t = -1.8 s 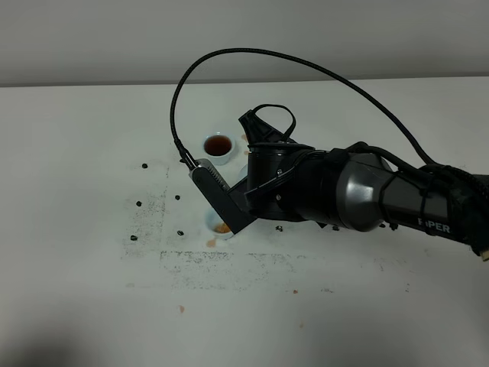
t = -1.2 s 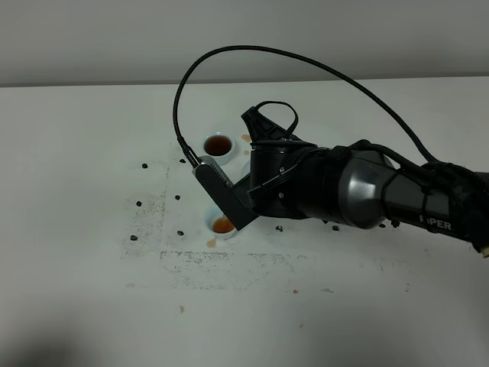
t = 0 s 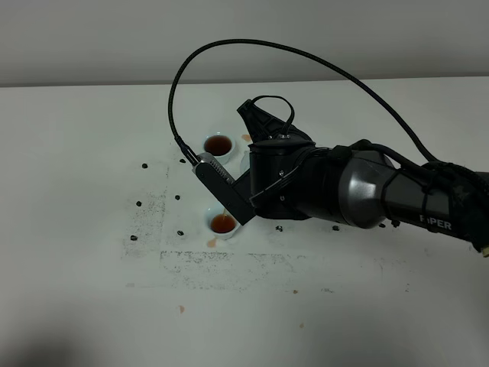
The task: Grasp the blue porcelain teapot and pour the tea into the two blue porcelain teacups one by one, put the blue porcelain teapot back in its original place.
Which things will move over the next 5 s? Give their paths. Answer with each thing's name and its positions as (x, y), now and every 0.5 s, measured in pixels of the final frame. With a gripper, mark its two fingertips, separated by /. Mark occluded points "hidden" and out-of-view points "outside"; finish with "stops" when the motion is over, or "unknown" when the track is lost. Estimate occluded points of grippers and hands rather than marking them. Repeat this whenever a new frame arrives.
pale blue porcelain teapot: (258, 177) (258, 176) (258, 176) (258, 177) (258, 184) (244, 158) (251, 159) (265, 173) (268, 183) (271, 174) (296, 155)
black robot gripper: (280, 174)/(275, 167) (280, 173)/(275, 166) (280, 172)/(275, 165) (280, 173)/(275, 166) (282, 183)/(278, 175) (277, 163)/(276, 154) (280, 172)/(283, 164) (286, 194)/(292, 188) (288, 204)/(294, 198) (291, 195)/(297, 189) (320, 173)/(325, 166)

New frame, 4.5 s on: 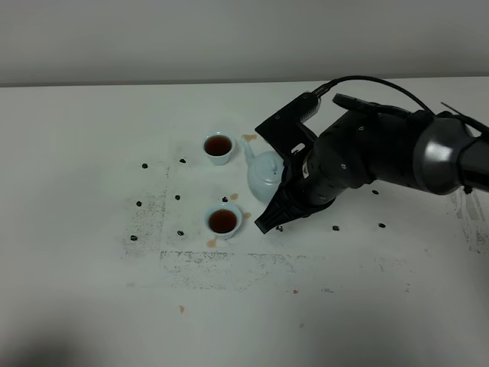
pale blue porcelain teapot: (270, 175) (297, 155) (287, 162) (278, 170) (274, 177) stops
black robot gripper: (290, 196)/(296, 190) (320, 172)/(326, 166) (309, 182)/(315, 176) (297, 192)/(304, 186) (292, 200)/(299, 194) (294, 200)/(301, 194) (293, 200)/(300, 194) (291, 205)/(309, 193) (329, 192)/(354, 179) outside outside

